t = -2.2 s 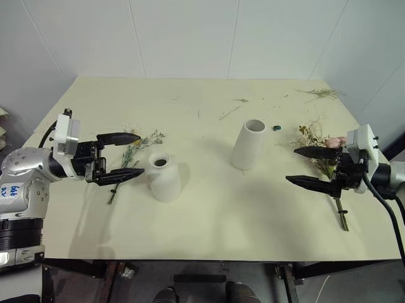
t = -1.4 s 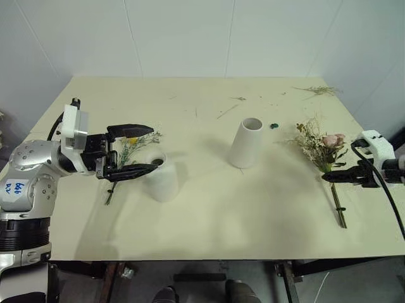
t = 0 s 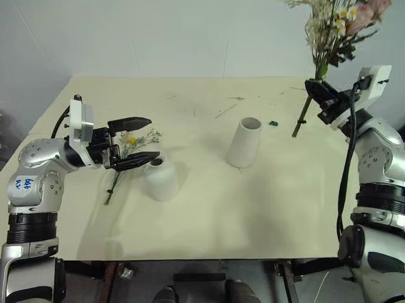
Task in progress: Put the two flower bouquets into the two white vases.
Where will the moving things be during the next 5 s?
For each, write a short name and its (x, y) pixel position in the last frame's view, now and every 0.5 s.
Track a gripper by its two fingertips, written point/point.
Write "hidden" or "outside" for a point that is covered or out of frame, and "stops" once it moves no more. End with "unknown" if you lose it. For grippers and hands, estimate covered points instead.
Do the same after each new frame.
pink rose bouquet: (330, 41) (301, 47) (267, 63) (244, 72) (241, 78) (240, 80) (245, 81) stops
yellow flower bouquet: (128, 157) (128, 157) (128, 157) (128, 157) (128, 157) (128, 157) (126, 155) (132, 136) (130, 66) (143, 60) (152, 70)
left gripper: (152, 122)/(160, 153) (150, 119)/(161, 149) (148, 118)/(162, 146) (140, 128)/(151, 150) (123, 156)/(122, 163) (134, 181)/(129, 182) (124, 187)/(121, 182) (124, 170)/(122, 168) (140, 106)/(141, 109) (155, 110)/(157, 114) (162, 128)/(164, 131)
right gripper: (309, 80)/(305, 82) (285, 81)/(277, 84) (262, 97)/(250, 101) (263, 100)/(249, 114) (290, 108)/(281, 137) (278, 115)/(275, 151) (270, 124)/(271, 163) (266, 130)/(267, 169) (267, 125)/(263, 161) (269, 122)/(261, 156) (272, 121)/(261, 153)

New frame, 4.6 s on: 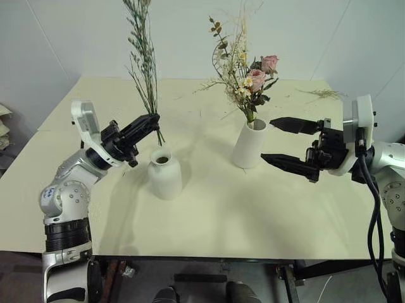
yellow flower bouquet: (146, 62) (154, 73) (153, 78) (166, 110) (170, 118) (171, 116) (174, 115) (175, 117) (173, 118) (172, 117) (168, 118)
left gripper: (158, 115)/(159, 118) (163, 131)/(165, 134) (162, 135)/(165, 138) (154, 136)/(167, 155) (156, 133)/(165, 154) (168, 128)/(171, 145) (173, 126)/(171, 144) (165, 134)/(162, 156) (152, 128)/(152, 146) (165, 127)/(165, 142) (167, 131)/(163, 148)
right gripper: (270, 122)/(261, 155) (272, 121)/(261, 153) (275, 118)/(263, 150) (275, 116)/(263, 148) (271, 116)/(258, 147) (272, 116)/(259, 147) (275, 116)/(261, 148) stops

